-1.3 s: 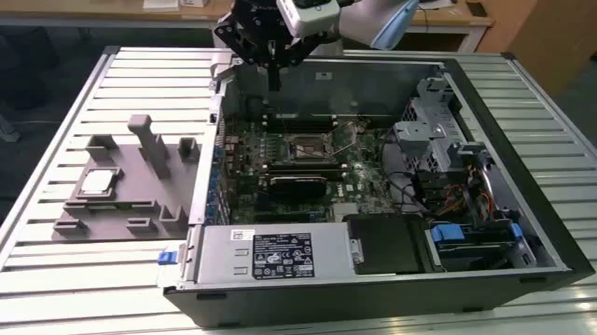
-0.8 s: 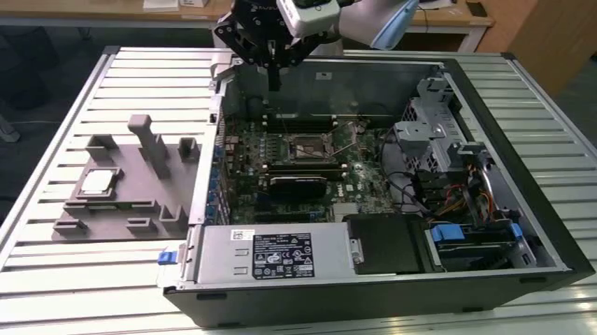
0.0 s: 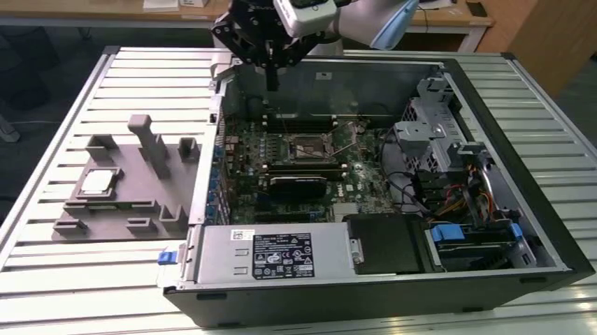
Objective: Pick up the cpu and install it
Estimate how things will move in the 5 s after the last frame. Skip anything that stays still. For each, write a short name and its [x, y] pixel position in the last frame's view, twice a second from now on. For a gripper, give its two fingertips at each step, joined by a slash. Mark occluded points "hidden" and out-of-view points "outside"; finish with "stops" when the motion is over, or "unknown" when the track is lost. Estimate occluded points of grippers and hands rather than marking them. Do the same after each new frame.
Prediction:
gripper: [273, 87]/[273, 87] [269, 87]/[269, 87] [261, 87]/[261, 87] [254, 88]/[254, 88] [248, 88]/[247, 88] [243, 88]/[242, 88] [237, 88]/[236, 88] [228, 88]/[227, 88] [217, 89]/[217, 89] [209, 89]/[208, 89] [199, 91]/[198, 91]

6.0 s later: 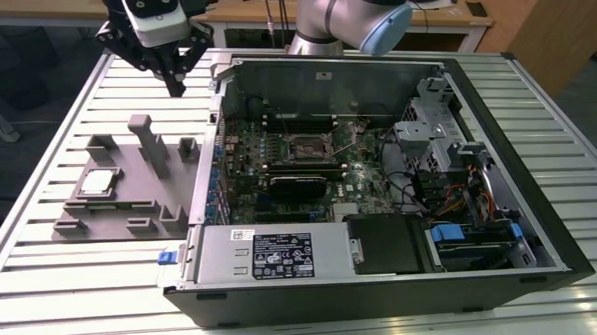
gripper: [180, 93]/[179, 93] [173, 94]/[173, 94] [167, 94]/[167, 94] [161, 95]/[161, 95] [155, 96]/[154, 96] [147, 96]/[147, 96] [141, 96]/[140, 96] [135, 96]/[135, 96] [130, 97]/[129, 97] [125, 100]/[124, 100] [120, 103]/[120, 103]

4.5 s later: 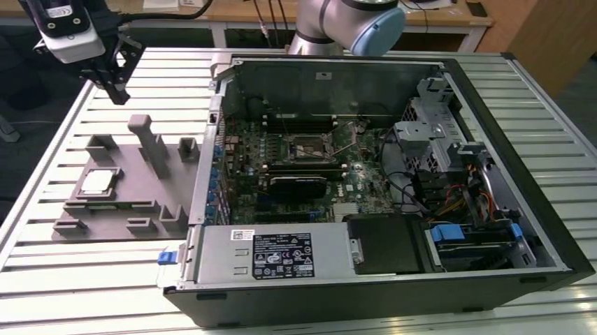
gripper: [125, 100]/[124, 100] [120, 103]/[120, 103] [116, 106]/[116, 106] [111, 109]/[111, 109] [108, 111]/[108, 111] [107, 114]/[106, 114] [105, 117]/[104, 117] [103, 121]/[103, 121] [101, 125]/[101, 125] stops

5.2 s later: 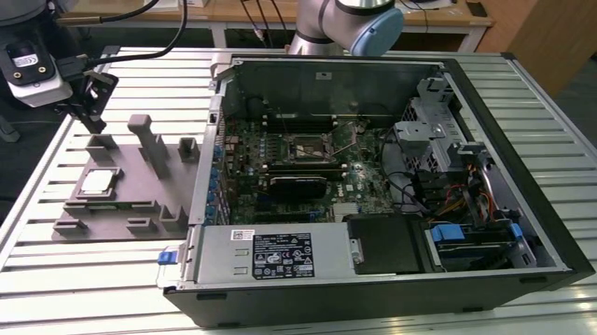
gripper: [100, 129]/[100, 129] [100, 129]/[100, 129] [98, 129]/[98, 129] [96, 130]/[95, 130] [93, 132]/[92, 132] [90, 133]/[89, 133] [87, 135]/[87, 135] [85, 137]/[85, 137] [83, 139]/[83, 139] stops

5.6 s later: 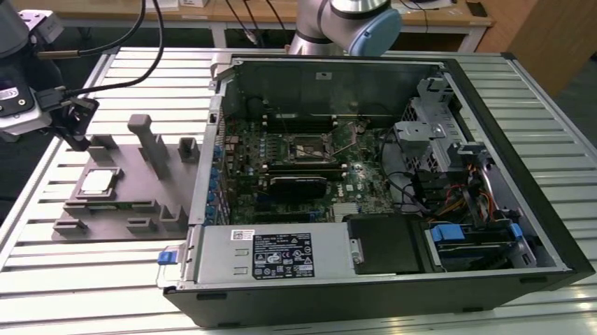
gripper: [84, 146]/[84, 146] [86, 149]/[86, 149] [87, 151]/[87, 151] [88, 153]/[87, 153] [88, 154]/[88, 154] [88, 155]/[88, 155] [88, 157]/[88, 157] [89, 159]/[89, 159] [91, 160]/[90, 160] stops

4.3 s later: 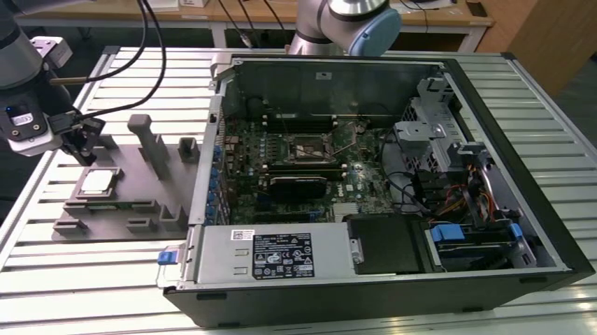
gripper: [91, 161]/[91, 161] [92, 163]/[91, 163] [93, 164]/[92, 164] [93, 165]/[93, 165] [94, 167]/[94, 167] [95, 169]/[94, 169] [95, 171]/[94, 171] [94, 172]/[94, 172] [95, 174]/[94, 174] stops

